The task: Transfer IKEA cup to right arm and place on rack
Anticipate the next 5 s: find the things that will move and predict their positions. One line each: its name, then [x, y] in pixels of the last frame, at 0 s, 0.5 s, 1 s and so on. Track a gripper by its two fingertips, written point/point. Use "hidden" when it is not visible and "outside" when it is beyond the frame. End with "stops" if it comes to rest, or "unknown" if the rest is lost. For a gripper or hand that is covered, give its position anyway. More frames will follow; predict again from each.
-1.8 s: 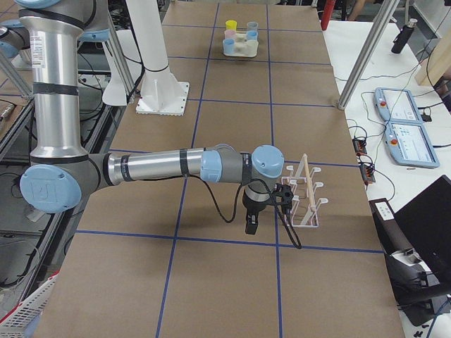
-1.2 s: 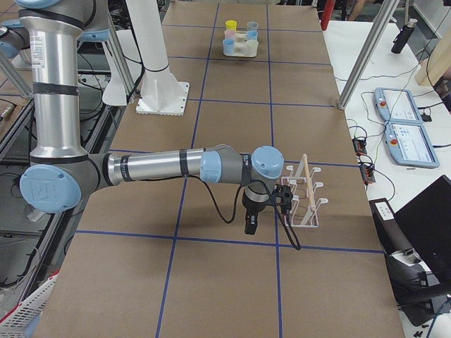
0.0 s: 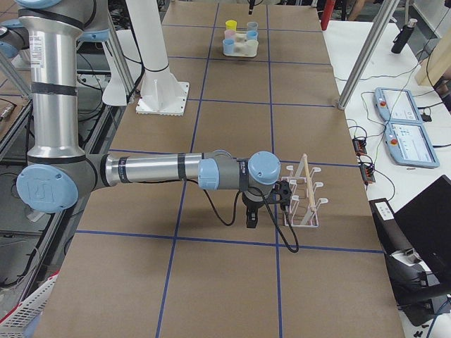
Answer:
grey cup: [252, 27] [252, 27] [252, 27] [252, 27] [256, 24] [264, 17] [273, 9] [274, 17] [274, 14] [275, 11] [272, 9]
robot's left gripper: [251, 9]/[250, 15] [255, 14]/[254, 20] [252, 20]/[251, 25] [251, 23]/[250, 26] [255, 16]/[255, 16] outside outside [270, 13]/[270, 14] [267, 14]/[267, 14] [268, 9]/[269, 9] [272, 4]/[272, 4]
robot's right gripper: [249, 198]/[249, 222] [249, 198]/[249, 221] [248, 197]/[249, 220] [248, 197]/[248, 221] [252, 192]/[254, 215] [278, 161]/[279, 182] [286, 119]/[288, 137] [275, 74]/[278, 91] [263, 41]/[264, 61] [259, 22]/[256, 42] [257, 16]/[254, 35]

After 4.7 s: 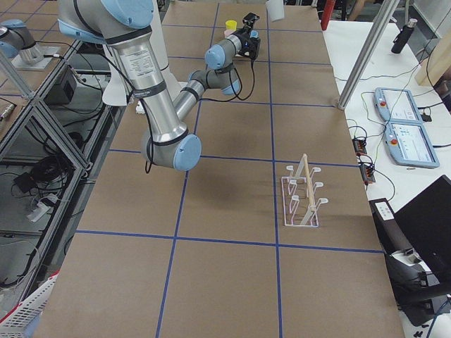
grey cup: [275, 9] [269, 8] [264, 7] [259, 6] [255, 5] [252, 5] [251, 5] [251, 5] [252, 8] [261, 21] [285, 57]
robot's left gripper: [271, 6]/[271, 5] [270, 3]/[270, 3] [257, 3]/[258, 2] outside [248, 0]/[248, 0] [244, 1]/[244, 0] [242, 0]/[243, 0] [240, 1]/outside [239, 3]/outside [250, 8]/outside [261, 15]/[267, 4]
robot's right gripper: [258, 18]/[255, 38] [257, 14]/[253, 33] [255, 6]/[251, 25] outside/[249, 19] outside/[247, 17] outside/[247, 16] outside/[247, 15] outside/[249, 13] [252, 0]/[249, 14] [263, 18]/[263, 33] [286, 47]/[288, 61]

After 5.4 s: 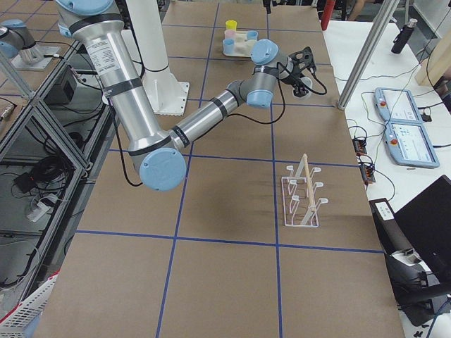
grey cup: [304, 87] [297, 117] [291, 146] [287, 164] [287, 171] [286, 177] stops
robot's left gripper: [270, 14]/[275, 7] [273, 13]/[278, 9] [271, 13]/[276, 8] [270, 13]/[275, 9] [270, 13]/[275, 9] [269, 17]/[272, 15] [266, 18]/[266, 21] [260, 19]/[259, 25] [255, 24]/[253, 30] [251, 31]/[251, 34] [250, 32]/[250, 32]
robot's right gripper: [302, 79]/[305, 92] [299, 125]/[303, 138] [290, 146]/[294, 159] [290, 152]/[295, 164] [290, 157]/[293, 169] [287, 155]/[293, 172] [287, 153]/[292, 170] [286, 150]/[292, 167] [285, 148]/[291, 165] [282, 140]/[288, 157] [274, 131]/[279, 149]

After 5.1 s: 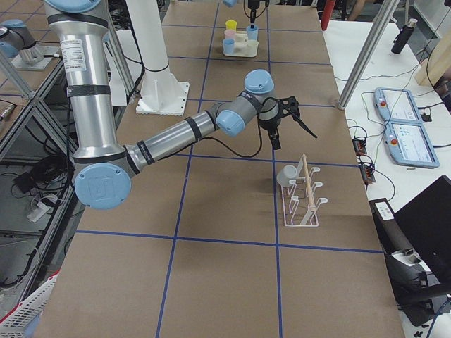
light blue cup: [252, 33] [253, 27] [253, 22] [251, 21] [244, 22] [233, 18] [232, 14] [228, 11] [225, 8] stops
robot's left gripper: [252, 29]/[252, 29] [253, 22]/[253, 22] [251, 18]/[251, 18] [253, 20]/[253, 20] [241, 25]/[241, 24] [230, 24]/[231, 23] [229, 21]/[229, 21] [225, 17]/[225, 16] stops
robot's right gripper: [273, 130]/[278, 148] [268, 115]/[270, 134] [269, 93]/[269, 112] [268, 80]/[267, 100] [263, 67]/[264, 88] [250, 44]/[251, 66] [243, 18]/[243, 41] [235, 7]/[235, 30] [233, 5]/[232, 27] stops

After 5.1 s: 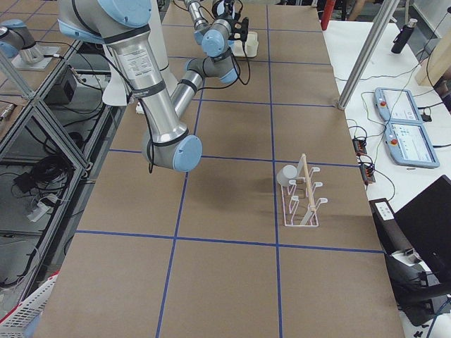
light blue cup: [223, 8] [222, 8] [222, 8] hidden hidden hidden [282, 106] [285, 132] [289, 158] [293, 180] [295, 181]
robot's left gripper: [222, 18]/[222, 17] [222, 18]/[223, 17] [222, 18]/[224, 13] [227, 21]/[236, 2] [248, 22]/[254, 5] [262, 20]/[267, 11] [270, 19]/[273, 15] stops
robot's right gripper: [233, 2]/[231, 23] [232, 1]/[231, 22] [232, 5]/[231, 20] [234, 6]/[233, 21] [252, 23]/[251, 38] [272, 60]/[273, 76] [289, 96]/[292, 110] [295, 137]/[301, 150] [297, 159]/[302, 172] [298, 169]/[304, 183] [301, 170]/[306, 183]

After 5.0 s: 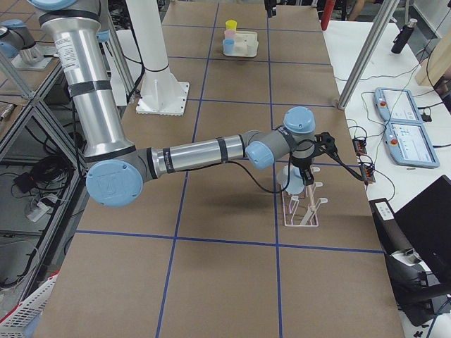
light blue cup: [295, 181] [295, 182] [294, 182] [292, 182] [290, 183] [289, 184] [290, 186] stops
robot's left gripper: [271, 18]/[275, 16] [271, 18]/[274, 16] [271, 18]/[274, 16] [271, 17]/[274, 15] [270, 18]/[274, 16] [270, 18]/[274, 16] [270, 19]/[273, 19] [265, 22]/[266, 25] [257, 30]/[258, 36] [255, 35]/[255, 39] [253, 39]/[253, 43]
robot's right gripper: [301, 170]/[306, 183] [300, 171]/[306, 184] [300, 171]/[305, 184] [298, 172]/[304, 185] [297, 173]/[302, 186] [294, 171]/[301, 186] [294, 167]/[302, 186] [297, 162]/[305, 180] [297, 160]/[305, 178] [293, 151]/[302, 169] [286, 150]/[295, 168]

